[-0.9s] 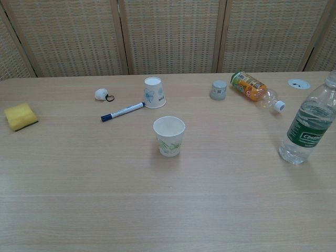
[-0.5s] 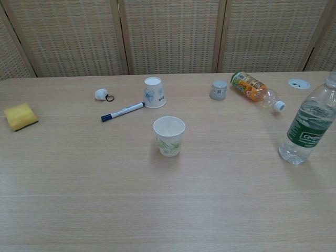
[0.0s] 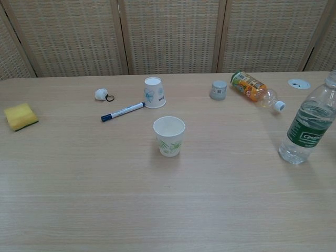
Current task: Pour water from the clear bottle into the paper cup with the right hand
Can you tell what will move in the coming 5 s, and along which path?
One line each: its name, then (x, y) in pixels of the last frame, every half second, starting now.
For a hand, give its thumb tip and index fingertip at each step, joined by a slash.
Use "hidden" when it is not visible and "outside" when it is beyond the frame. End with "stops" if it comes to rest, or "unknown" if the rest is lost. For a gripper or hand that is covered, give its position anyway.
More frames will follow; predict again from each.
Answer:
clear water bottle with green label: (311, 121) (311, 121) (308, 120) (306, 121) (301, 111) (282, 92) (251, 85) (238, 88) (229, 92) (224, 94) (227, 92)
five-fingered robot hand: outside (327, 138)/(323, 102) (299, 128)/(299, 95) (288, 129)/(290, 97) (282, 118)/(281, 101) (264, 103)/(261, 89) (236, 98)/(239, 71) (230, 103)/(226, 76) (222, 108)/(216, 81) (217, 111)/(210, 84) (220, 110)/(212, 82)

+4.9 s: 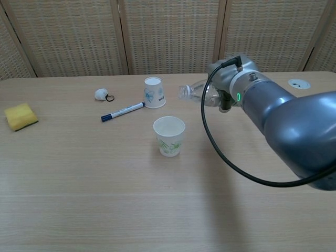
clear water bottle with green label: (226, 92) (229, 91) (232, 90) (230, 90) (223, 92) (221, 94) (226, 96) (232, 102) (234, 106) (236, 109) (238, 109)
five-fingered robot hand: (219, 110)/(212, 82) (223, 109)/(213, 82) (225, 107)/(215, 81) (222, 107)/(214, 80) (212, 106)/(209, 82) (204, 104)/(207, 85) (208, 103)/(210, 88) (213, 106)/(216, 91) (215, 113)/(220, 88) (224, 117)/(230, 84) (266, 124)/(260, 81)

